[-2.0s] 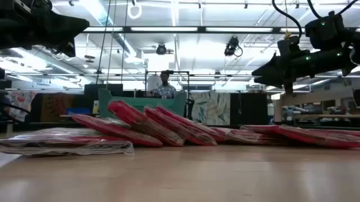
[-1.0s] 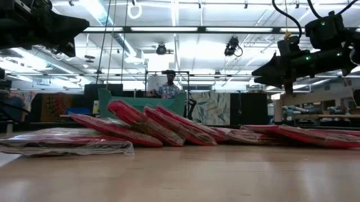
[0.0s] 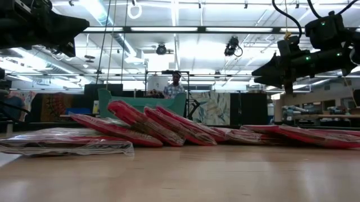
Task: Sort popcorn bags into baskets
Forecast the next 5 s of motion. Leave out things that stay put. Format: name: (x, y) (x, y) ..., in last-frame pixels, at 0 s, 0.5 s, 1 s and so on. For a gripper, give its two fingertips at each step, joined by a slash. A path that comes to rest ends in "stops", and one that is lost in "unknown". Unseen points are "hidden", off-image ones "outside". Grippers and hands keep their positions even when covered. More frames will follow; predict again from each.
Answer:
robot's left gripper: (89, 25)/(89, 24) (89, 25)/(89, 24) outside outside outside (90, 14)/(90, 13) (91, 16)/(89, 9) stops
robot's right gripper: (251, 74)/(253, 80) (251, 74)/(253, 81) (250, 69)/(252, 75) (238, 64)/(239, 70) (241, 84)/(245, 87) (265, 97)/(270, 98) (338, 102)/(338, 97) outside outside outside (317, 88)/(317, 88)

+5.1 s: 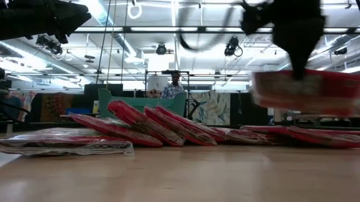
red popcorn bag: (309, 93) (208, 72) (156, 66) (146, 76) hidden hidden hidden hidden hidden hidden hidden
robot's left gripper: (91, 15)/(89, 9) (93, 21)/(91, 14) (95, 32)/(94, 26) (96, 38)/(95, 32) (96, 38)/(95, 32) (97, 41)/(96, 35) (96, 34)/(96, 30) (94, 23)/(93, 19) (93, 20)/(92, 15) (94, 22)/(93, 18) (94, 24)/(93, 19)
robot's right gripper: (295, 79)/(295, 78) (202, 67)/(202, 67) (152, 52)/(153, 52) (153, 81)/(153, 80) (148, 92)/(154, 89) (150, 63)/(156, 63) (152, 64)/(159, 66) (196, 78)/(206, 79) (247, 89)/(255, 86) (310, 118)/(315, 110) (322, 128)/(328, 121)

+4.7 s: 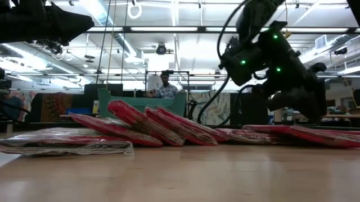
red popcorn bag: (334, 135) (334, 135) (322, 128) (264, 96) (206, 64) (159, 46) (157, 75) hidden hidden hidden hidden
robot's right gripper: (320, 124)/(325, 116) (327, 135)/(333, 129) (329, 140)/(332, 135) (293, 119)/(293, 119) (203, 60)/(204, 60) (158, 46)/(158, 46) (155, 74)/(155, 74) (153, 85)/(157, 85) (150, 72)/(156, 72) (198, 91)/(205, 91) (249, 109)/(266, 104)

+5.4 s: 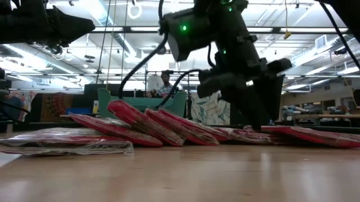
red popcorn bag: (309, 136) (301, 134) (293, 132) (291, 132) (314, 136) (314, 136) (318, 136) (321, 135) (284, 120) (214, 102) (182, 94)
red popcorn bag: (195, 125) (196, 126) (197, 126) (199, 126) (199, 126) (199, 126) (206, 126) (218, 128) (218, 129) (219, 129) (223, 131)
red popcorn bag: (255, 136) (257, 136) (258, 136) (260, 136) (262, 136) (262, 136) (267, 136) (275, 135) (277, 134) (289, 137) (291, 137)
red popcorn bag: (182, 128) (185, 129) (187, 130) (189, 130) (189, 130) (189, 130) (192, 131) (197, 132) stops
robot's right gripper: (260, 129)/(276, 120) (267, 132)/(276, 126) (275, 129)/(275, 129) (237, 91)/(237, 91) (242, 100)/(247, 98) (281, 126)/(297, 114) (299, 141)/(313, 125) (321, 143)/(321, 140) (285, 113)/(285, 113) (223, 89)/(223, 89) (196, 86)/(196, 86)

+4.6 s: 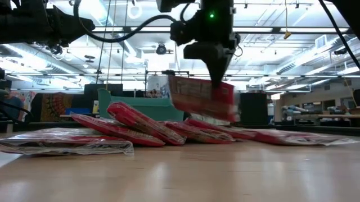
red popcorn bag: (202, 98) (177, 93) (146, 71) (147, 81) (154, 93) hidden hidden hidden hidden hidden hidden
robot's left gripper: (95, 26)/(94, 23) (95, 26)/(94, 22) (90, 14)/(85, 8) (91, 16)/(87, 11) (92, 17)/(88, 12) (92, 17)/(88, 12) (92, 18)/(88, 13) stops
robot's right gripper: (216, 87)/(216, 87) (191, 86)/(191, 86) (159, 67)/(159, 67) (160, 73)/(160, 73) (165, 98)/(167, 96) (156, 79)/(162, 76) (165, 82)/(173, 82) (177, 82)/(186, 82) (191, 90)/(201, 89) (205, 102)/(215, 100) (212, 102)/(221, 99)

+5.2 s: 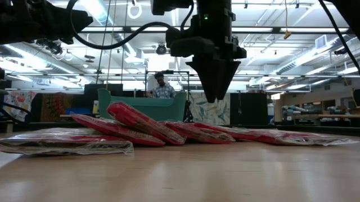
red popcorn bag: (224, 132) (224, 132) (224, 132) (221, 132) (213, 129) (201, 120) (184, 103) (167, 86) (158, 78) (142, 64) (128, 49)
robot's right gripper: (212, 102)/(220, 99) (202, 103)/(209, 101) (231, 128)/(229, 119) (237, 143)/(234, 129) (225, 136)/(225, 134) (215, 116)/(215, 116) (191, 78)/(191, 78) (180, 59)/(180, 59) (176, 52)/(176, 52) (157, 44)/(157, 44) (145, 29)/(145, 29)

